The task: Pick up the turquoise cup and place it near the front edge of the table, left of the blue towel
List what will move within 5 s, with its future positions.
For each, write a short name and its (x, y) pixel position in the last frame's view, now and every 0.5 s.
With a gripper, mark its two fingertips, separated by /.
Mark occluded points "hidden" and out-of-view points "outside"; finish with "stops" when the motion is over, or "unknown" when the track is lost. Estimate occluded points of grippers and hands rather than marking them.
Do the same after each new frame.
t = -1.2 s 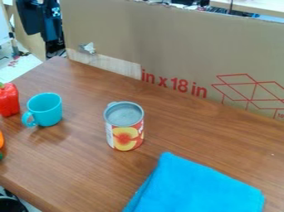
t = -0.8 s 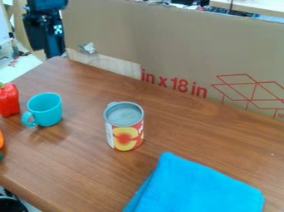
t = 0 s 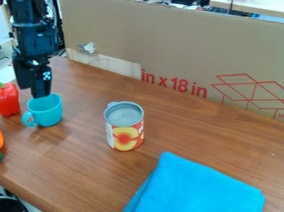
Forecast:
turquoise cup: (43, 110) (42, 110) (39, 113) (39, 111) (46, 95) (51, 88) (49, 116) (46, 144) (43, 173) stops
black robot gripper: (41, 96)/(25, 88) (43, 113)/(28, 103) (45, 127)/(30, 116) (50, 124)/(37, 113) (56, 107)/(45, 96) (61, 100)/(52, 89) (57, 131)/(49, 118) (54, 162)/(47, 147) (51, 193)/(45, 176) (41, 148)/(29, 132) (31, 103)/(12, 88)

